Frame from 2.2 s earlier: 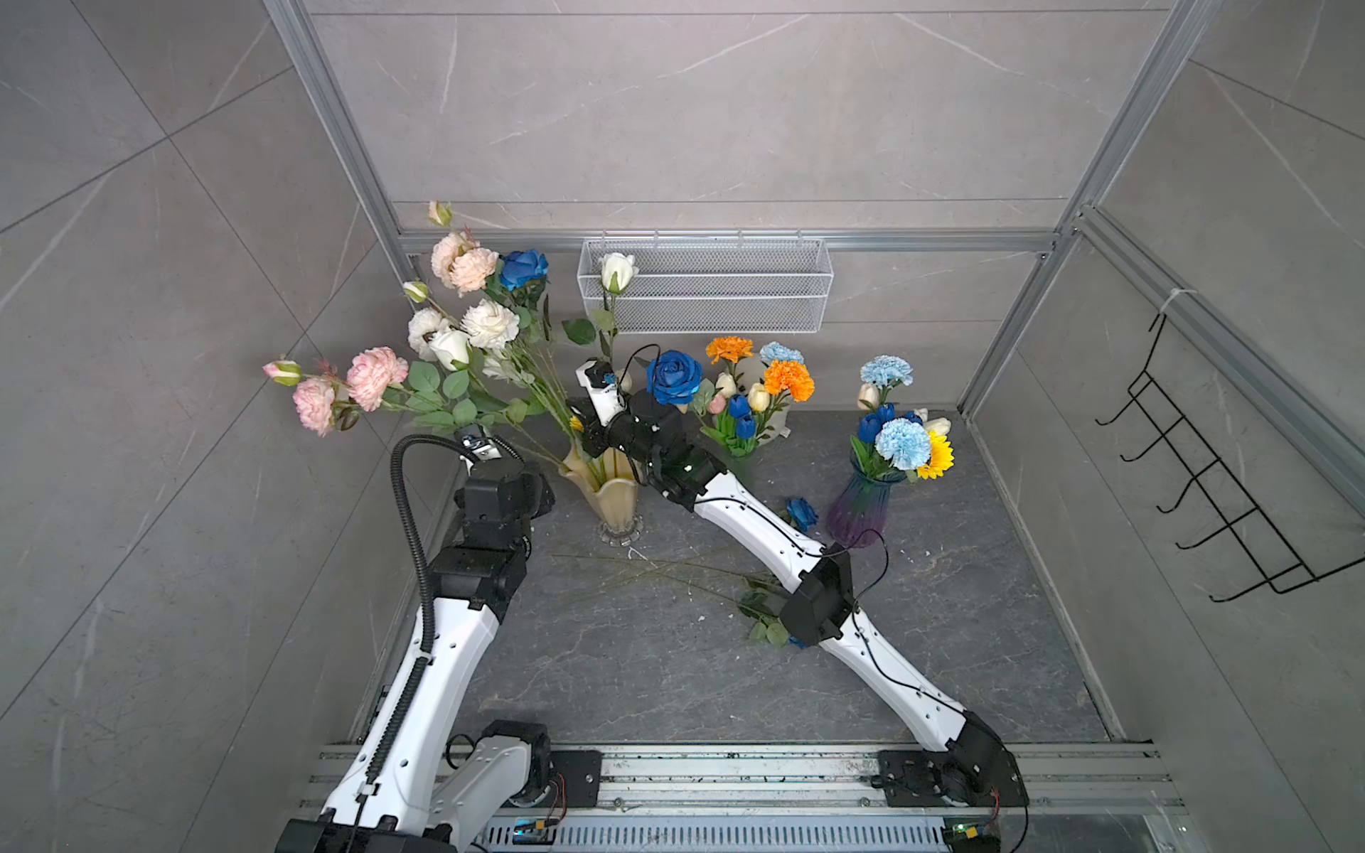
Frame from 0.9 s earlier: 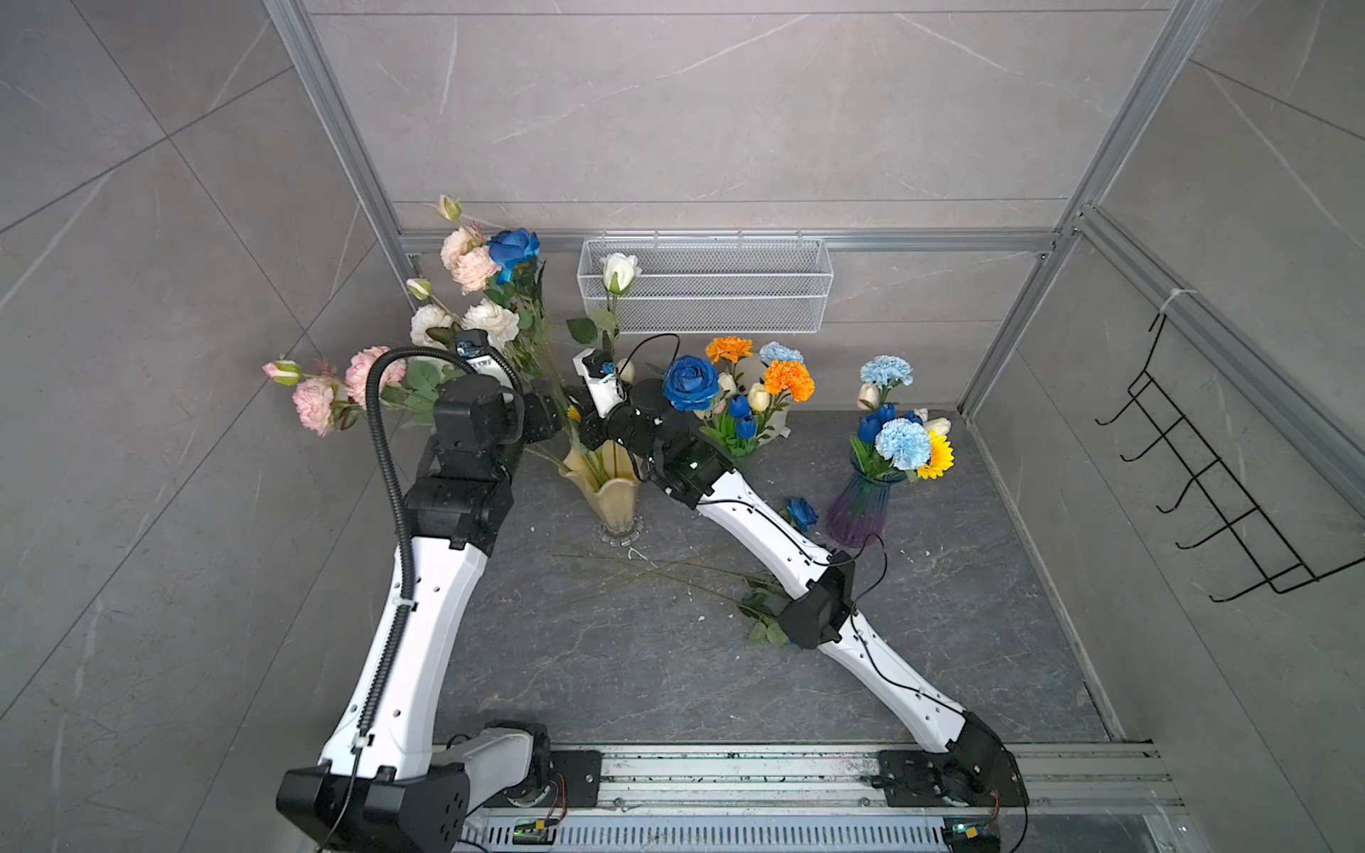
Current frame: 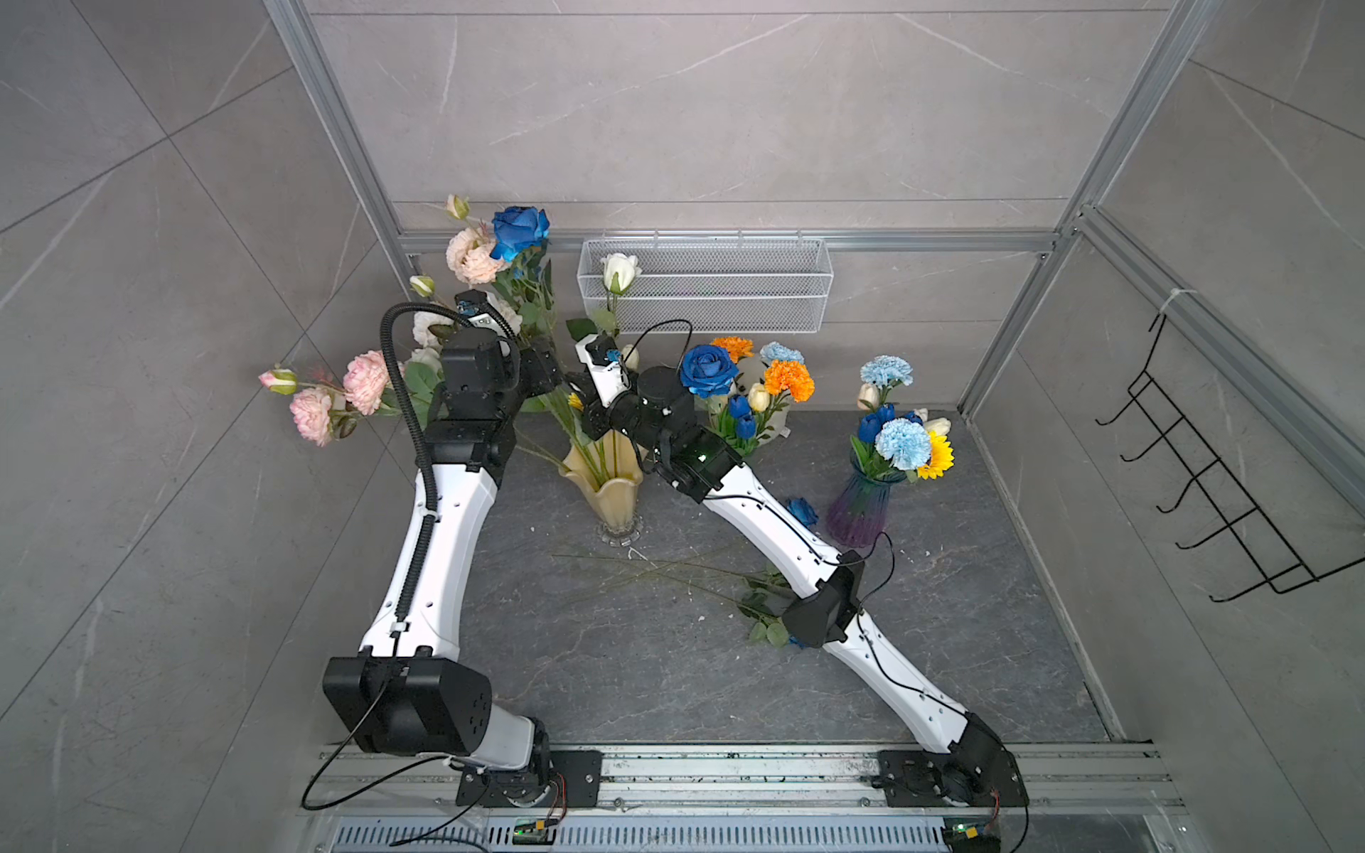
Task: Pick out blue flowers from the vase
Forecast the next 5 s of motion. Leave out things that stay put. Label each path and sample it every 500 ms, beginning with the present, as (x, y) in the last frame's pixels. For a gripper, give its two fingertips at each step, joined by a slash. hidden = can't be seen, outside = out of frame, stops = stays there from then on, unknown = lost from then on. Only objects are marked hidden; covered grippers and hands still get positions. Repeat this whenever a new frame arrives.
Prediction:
long-stemmed blue rose: (533, 275) (533, 275) (534, 271) (530, 270) (526, 268) (519, 259) (480, 217) (374, 141) (510, 258) (689, 408) (775, 546)
small sunflower: (589, 403) (591, 403) (592, 403) (592, 406) (599, 417) (607, 426) (616, 430) (633, 429) stops
robot's left gripper: (510, 354)/(553, 342) (517, 365)/(556, 353) (542, 364)/(580, 355) (552, 342)/(577, 336) (563, 330)/(563, 330) (559, 327)/(559, 327) (530, 280)/(531, 280) (470, 239)/(471, 239) (498, 339)/(499, 340) (660, 471)/(661, 472) (703, 564)/(703, 565)
robot's right gripper: (564, 377)/(566, 376) (571, 374)/(572, 373) (571, 374)/(573, 373) (570, 373)/(571, 372) (565, 379)/(578, 370) (556, 392)/(590, 367) (524, 383)/(578, 335) (569, 325)/(645, 267) (791, 299)/(884, 257) (838, 324)/(928, 298) (868, 332)/(958, 313)

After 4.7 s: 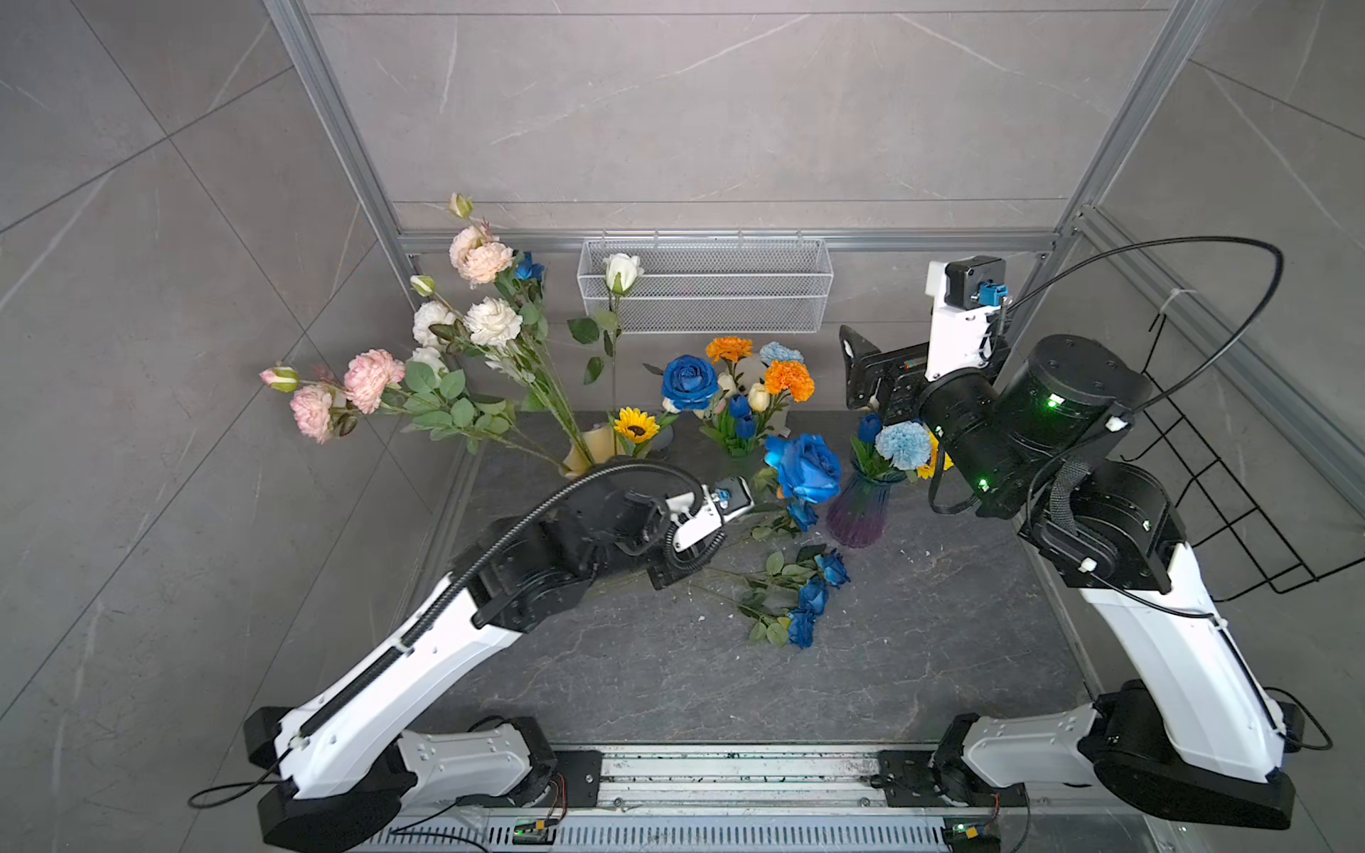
long-stemmed blue rose: (772, 478) (778, 562) stops
robot's left gripper: (713, 521)/(713, 522) (708, 567)/(708, 568) (731, 565)/(731, 566) (732, 527)/(742, 560) (639, 458)/(674, 493) (544, 385)/(597, 399) (551, 347)/(598, 340) (547, 328)/(595, 313) (549, 344)/(595, 330) stops
robot's right gripper: (842, 330)/(931, 306) (874, 333)/(962, 316) (833, 340)/(912, 317) (808, 306)/(884, 280) (770, 300)/(842, 271) (786, 302)/(860, 272) (777, 307)/(846, 280) (783, 316)/(850, 292) (785, 323)/(851, 300) (762, 344)/(825, 314) (749, 485)/(803, 457)

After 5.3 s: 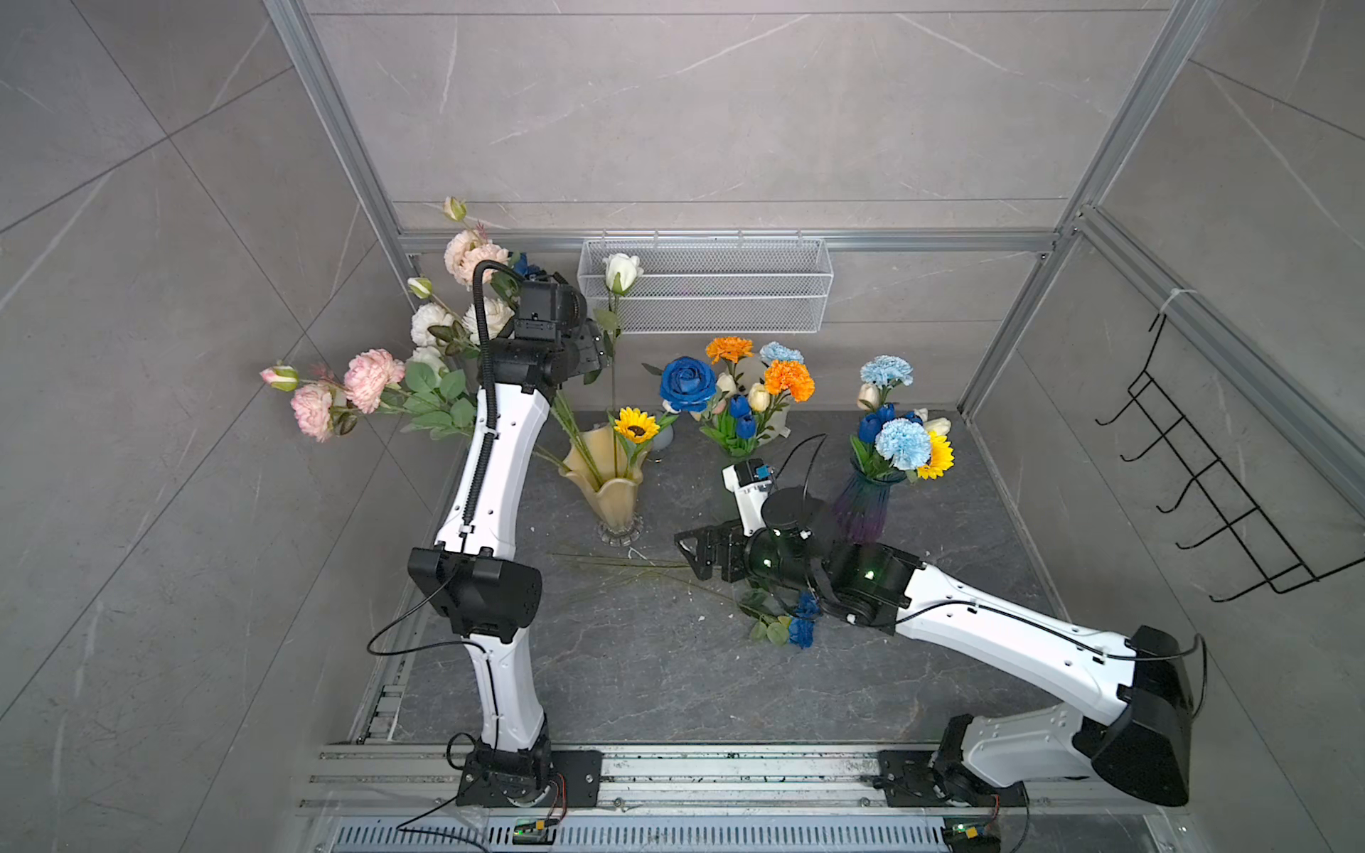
pink peony stem: (397, 399) (397, 399) (397, 399) (397, 399) (397, 399) (394, 403) (383, 421) (375, 423) stops
peach and white flower bunch: (480, 313) (480, 313) (480, 313) (479, 314) (476, 316) (470, 320) (462, 321) (455, 326) stops
robot's left gripper: (546, 357)/(592, 345) (546, 364)/(591, 353) (543, 359)/(589, 349) (543, 354)/(589, 343) (543, 352)/(588, 342) (544, 357)/(589, 348) (536, 361)/(582, 352) (525, 362)/(573, 353) (524, 369)/(571, 361) stops
robot's right gripper: (676, 538)/(722, 526) (627, 494)/(667, 503) (606, 460)/(645, 472) (608, 466)/(646, 477) (608, 464)/(646, 475) (617, 457)/(637, 463) (626, 456)/(632, 458) (620, 464)/(626, 465) stops

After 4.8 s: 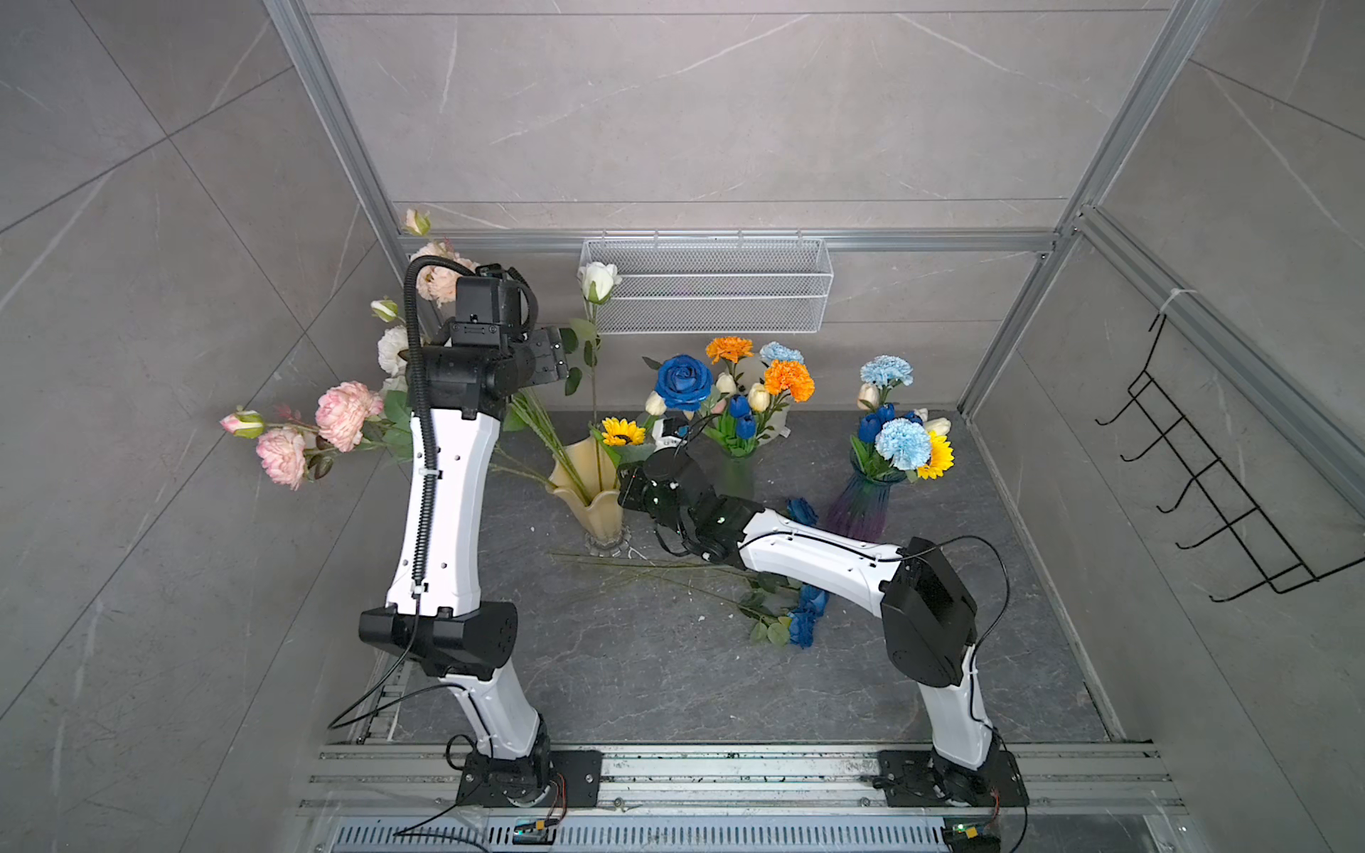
pink peony stem: (371, 431) (371, 431) (371, 427) (371, 430) (371, 433) (368, 436) (364, 441) (360, 446) (360, 446) (369, 418) (398, 354)
robot's left gripper: (501, 362)/(553, 352) (513, 373)/(561, 361) (523, 384)/(569, 374) (528, 362)/(575, 360) (513, 358)/(562, 369) (506, 378)/(552, 390) (510, 391)/(563, 393) (494, 504)/(548, 490) (497, 518)/(553, 493) (479, 461)/(527, 431) (499, 418)/(546, 396)

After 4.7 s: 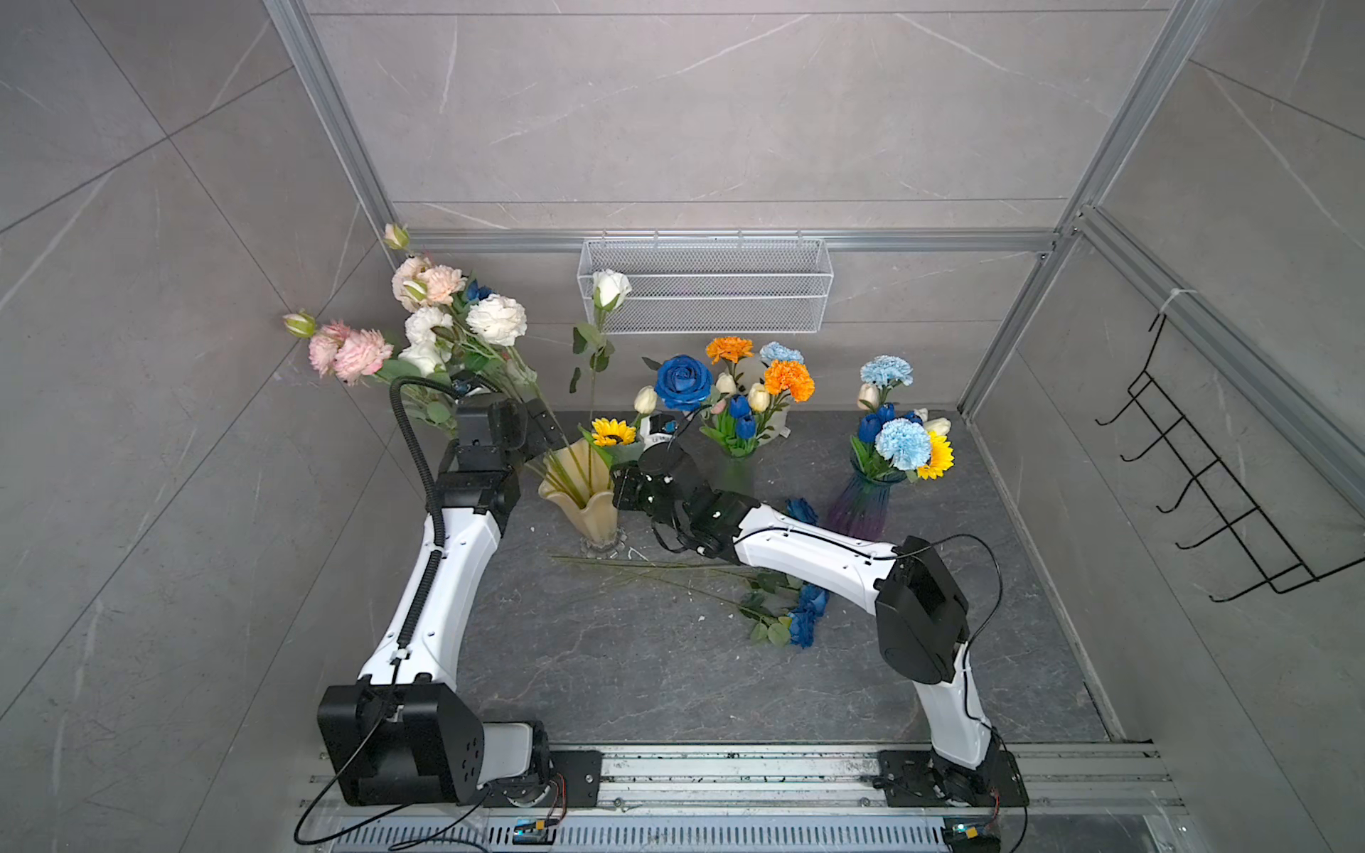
large open blue rose: (680, 390) (678, 386) (672, 377) (658, 366) (655, 365) (663, 354) (655, 331) (653, 348) (622, 360) (617, 370) (618, 373)
pink peony stem: (390, 367) (403, 345) (435, 328) (453, 337) (436, 389) (392, 407) (378, 409) (369, 412) (357, 412) (343, 382) (385, 332)
peach and white flower bunch: (461, 331) (465, 324) (535, 303) (525, 297) stops
white rose: (601, 320) (580, 320) (574, 318) stops
small sunflower: (612, 435) (606, 433) (597, 433) (585, 429) (576, 429) stops
robot's left gripper: (493, 437)/(541, 411) (505, 406)/(543, 390) (545, 389)/(552, 388) (569, 405)/(577, 405) (534, 427)/(573, 428) (496, 452)/(540, 447) (504, 468)/(546, 462) (500, 471)/(542, 465) (491, 475)/(535, 469) (463, 452)/(519, 442) (484, 428)/(538, 422)
robot's right gripper: (611, 472)/(617, 472) (605, 472)/(611, 472) (596, 470)/(602, 470) (578, 461)/(586, 461) (572, 469)/(607, 465) (557, 425)/(594, 419) (571, 412)/(596, 406) (553, 406)/(581, 393) (544, 408)/(575, 388) (546, 431)/(586, 404) (575, 454)/(615, 424)

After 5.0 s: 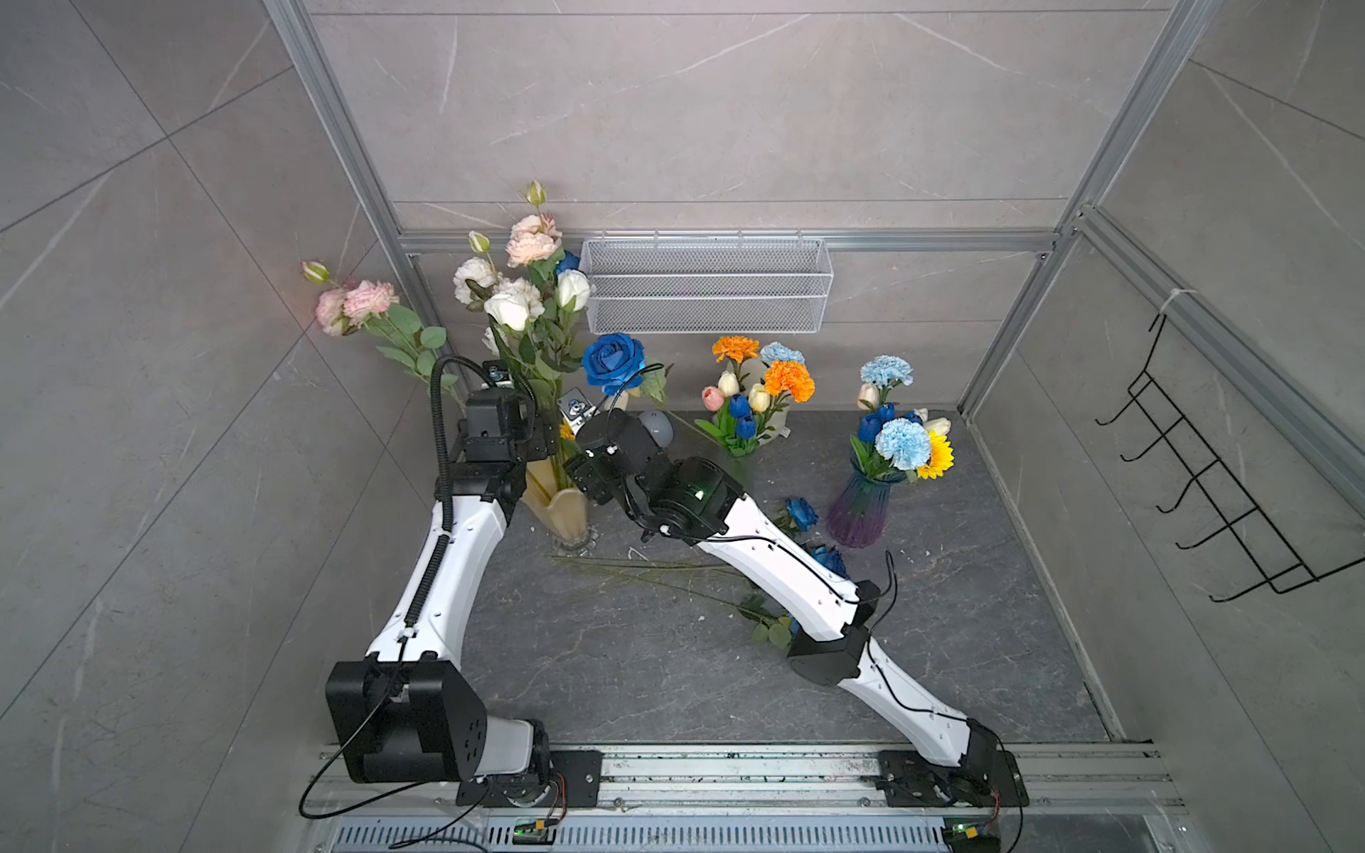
large open blue rose: (618, 373) (581, 392) (565, 384) (562, 380) (551, 370) (554, 351) (558, 348) (557, 348) (555, 348) (554, 351) (558, 365)
pink peony stem: (388, 328) (403, 319) (435, 303) (440, 299) (436, 301) (439, 301) (439, 301) (439, 301) (439, 301) (431, 304) (421, 305)
peach and white flower bunch: (523, 299) (530, 296) (549, 292) (554, 292) (554, 292) (554, 292) (555, 292) (556, 292) (550, 291) (526, 290) (495, 297)
robot's left gripper: (485, 427)/(538, 421) (497, 402)/(549, 397) (509, 401)/(558, 397) (482, 412)/(534, 405) (478, 443)/(533, 437) (521, 430)/(574, 429) (533, 394)/(583, 395) (538, 386)/(584, 389) (550, 386)/(575, 388) (559, 387)/(563, 388) (547, 404)/(552, 404)
robot's right gripper: (578, 454)/(617, 425) (595, 480)/(632, 451) (598, 483)/(633, 456) (565, 489)/(602, 475) (602, 443)/(639, 435) (616, 403)/(654, 396) (639, 413)/(680, 403) (660, 398)/(702, 388) (664, 404)/(706, 392) (668, 412)/(706, 399) (656, 426)/(687, 410)

